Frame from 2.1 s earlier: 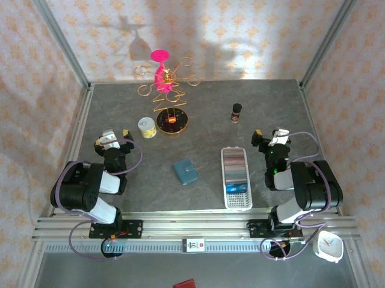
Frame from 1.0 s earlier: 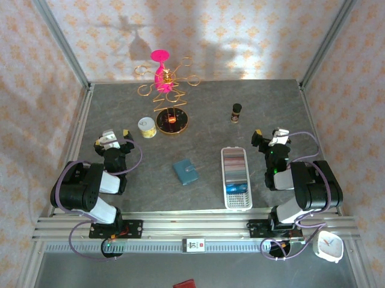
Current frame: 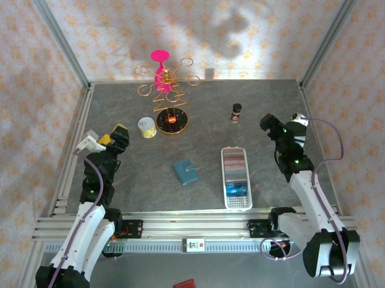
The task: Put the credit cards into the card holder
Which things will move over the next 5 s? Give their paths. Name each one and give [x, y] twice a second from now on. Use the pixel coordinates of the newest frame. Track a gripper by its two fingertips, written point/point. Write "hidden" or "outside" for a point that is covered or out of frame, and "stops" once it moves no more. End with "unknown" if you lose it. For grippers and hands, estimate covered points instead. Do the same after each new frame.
teal card holder: [186, 172] [186, 172] [186, 172] [186, 171] [187, 171] [188, 171] [188, 171] [189, 168] [186, 156] [182, 153] [178, 154]
robot's left gripper: [108, 134]/[120, 125] [154, 161]/[164, 154] [161, 172]/[170, 165] [166, 175]/[175, 170] [173, 175]/[180, 171] [179, 171]/[184, 168] [177, 173]/[182, 170] [185, 169]/[186, 168] [180, 155]/[181, 155] [177, 153]/[177, 153] [173, 156]/[173, 156]
robot's right gripper: [268, 117]/[284, 129] [203, 140]/[212, 140] [194, 162]/[194, 162] [192, 165]/[193, 165] [193, 165]/[194, 165] [195, 166]/[195, 166] [195, 166]/[196, 166] [197, 166]/[197, 166] [190, 152]/[199, 152] [182, 152]/[193, 151] [187, 152]/[197, 152]

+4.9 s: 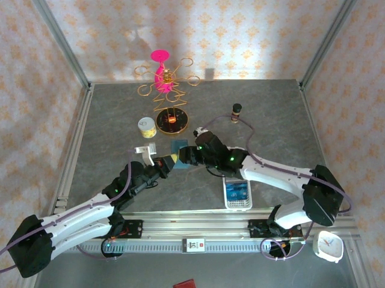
teal card holder: [180, 154] [173, 152] [179, 159] [182, 165] [184, 170] [186, 173] [186, 173] [186, 172] [187, 170] [184, 172] [184, 173]
robot's left gripper: [175, 155]/[175, 155] [167, 154]/[167, 154] [173, 160]/[173, 160] [175, 161]/[175, 161] [175, 171]/[181, 169] [168, 167]/[180, 163] [174, 170]/[189, 166] [173, 169]/[188, 166] [168, 168]/[180, 164] [165, 173]/[171, 171] [168, 174]/[172, 172]
robot's right gripper: [182, 153]/[193, 152] [204, 155]/[215, 155] [189, 155]/[197, 154] [195, 159]/[195, 159] [201, 171]/[201, 171] [195, 168]/[195, 168] [194, 169]/[194, 169] [194, 169]/[194, 169] [200, 167]/[200, 167] [207, 169]/[210, 170] [194, 163]/[203, 163]

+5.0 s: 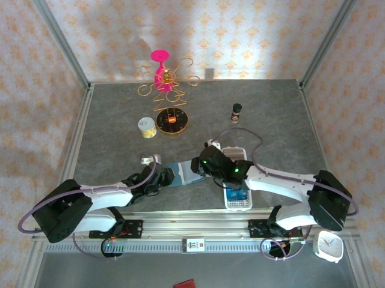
robot's right gripper: [194, 163]/[203, 164] [190, 175]/[199, 175] [188, 173]/[197, 173] [179, 173]/[187, 173] [174, 167]/[181, 168] [191, 169]/[199, 170] [192, 171]/[201, 172] [182, 172]/[190, 173] [176, 173]/[182, 175] [175, 160]/[180, 163] [193, 157]/[203, 156]

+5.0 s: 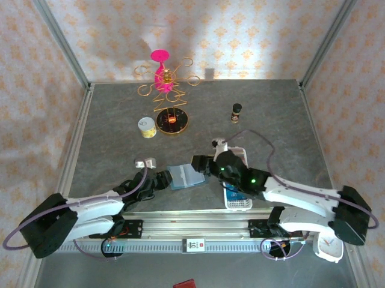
robot's left gripper: [163, 176]/[170, 174] [158, 167]/[167, 165] [162, 170]/[173, 169] [162, 174]/[175, 172] [161, 174]/[176, 172] [161, 175]/[176, 173] [160, 176]/[175, 174] [162, 176]/[175, 174] [163, 176]/[174, 174] [163, 175]/[174, 173] [164, 173]/[174, 171]
robot's right gripper: [193, 157]/[203, 157] [209, 177]/[218, 152] [240, 191]/[239, 169] [237, 195]/[234, 172] [238, 195]/[234, 173] [237, 190]/[233, 169] [237, 188]/[234, 173] [236, 186]/[234, 175] [236, 183]/[235, 177] [237, 182]/[236, 179] [237, 182]/[237, 182]

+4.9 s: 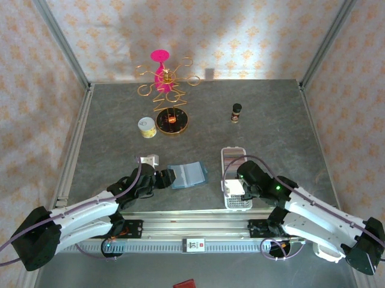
blue credit card: hidden hidden [194, 163] [188, 168] [187, 170] [187, 171] [187, 171] [188, 173] [188, 175] [186, 176] [183, 177]
robot's left gripper: [164, 174]/[174, 172] [168, 169]/[172, 168] [174, 173]/[175, 173] [173, 178]/[173, 178] [171, 180]/[171, 180] [171, 180]/[171, 180] [171, 180]/[171, 180] [171, 180]/[171, 180] [171, 180]/[171, 180] [169, 179]/[171, 179] [165, 179]/[169, 178]
robot's right gripper: [237, 182]/[237, 181] [232, 179]/[232, 179] [203, 161]/[203, 161] [189, 168]/[189, 168] [190, 169]/[190, 169] [191, 170]/[191, 170] [189, 171]/[189, 171] [190, 172]/[190, 172] [189, 175]/[190, 175] [187, 176]/[187, 176] [186, 177]/[186, 177]

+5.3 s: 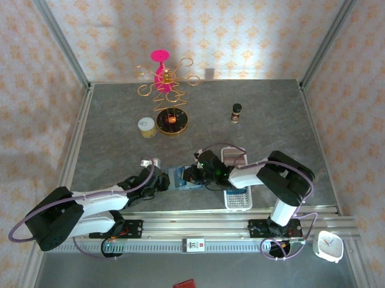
blue credit card: [180, 177] [180, 177] [178, 177] [177, 176] [177, 176] [176, 177] [176, 177] [175, 178] stops
robot's right gripper: [183, 176]/[184, 177] [184, 176]/[189, 176] [181, 177]/[183, 177] [180, 176]/[184, 176] [182, 174]/[185, 174] [181, 177]/[183, 177] [179, 175]/[187, 175] [189, 177]/[197, 177] [188, 178]/[197, 178] [179, 176]/[187, 177] [172, 176]/[180, 177]

